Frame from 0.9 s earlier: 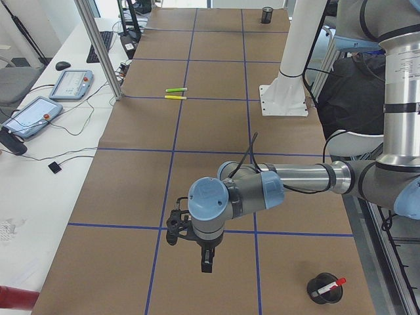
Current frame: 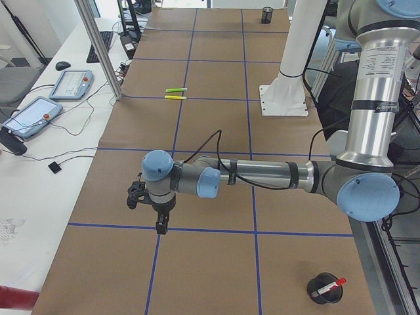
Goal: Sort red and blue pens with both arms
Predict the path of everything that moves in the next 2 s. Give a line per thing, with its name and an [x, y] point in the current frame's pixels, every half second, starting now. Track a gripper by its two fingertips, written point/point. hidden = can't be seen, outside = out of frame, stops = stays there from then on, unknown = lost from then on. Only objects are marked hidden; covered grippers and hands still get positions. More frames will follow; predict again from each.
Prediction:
robot's left gripper: [164, 230]/[169, 207] [162, 222]/[166, 200] [163, 220]/[167, 198] [166, 223]/[171, 201] [170, 226]/[174, 203]
robot's right gripper: [203, 2]/outside [199, 8]/[199, 3] [198, 10]/[199, 5] stops

